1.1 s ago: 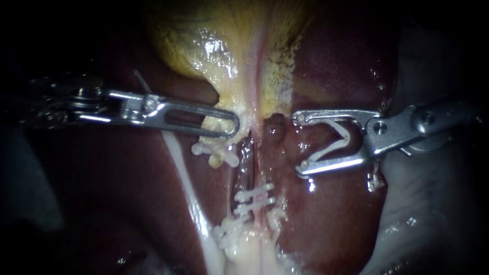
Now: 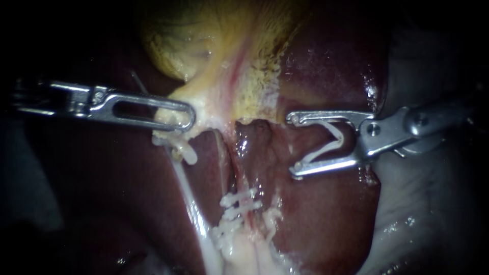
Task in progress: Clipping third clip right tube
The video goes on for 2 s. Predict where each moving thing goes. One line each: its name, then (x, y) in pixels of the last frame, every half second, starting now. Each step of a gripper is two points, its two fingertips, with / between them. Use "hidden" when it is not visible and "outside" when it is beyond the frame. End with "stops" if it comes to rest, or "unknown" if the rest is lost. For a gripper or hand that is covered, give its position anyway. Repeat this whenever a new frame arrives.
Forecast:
white surgical clip: (321, 143) (280, 158) (249, 175) (233, 179) (231, 165)
right gripper: (288, 118)/(291, 172) (250, 138)/(253, 186) (220, 156)/(224, 200) (203, 163)/(209, 204) (199, 149)/(204, 188)

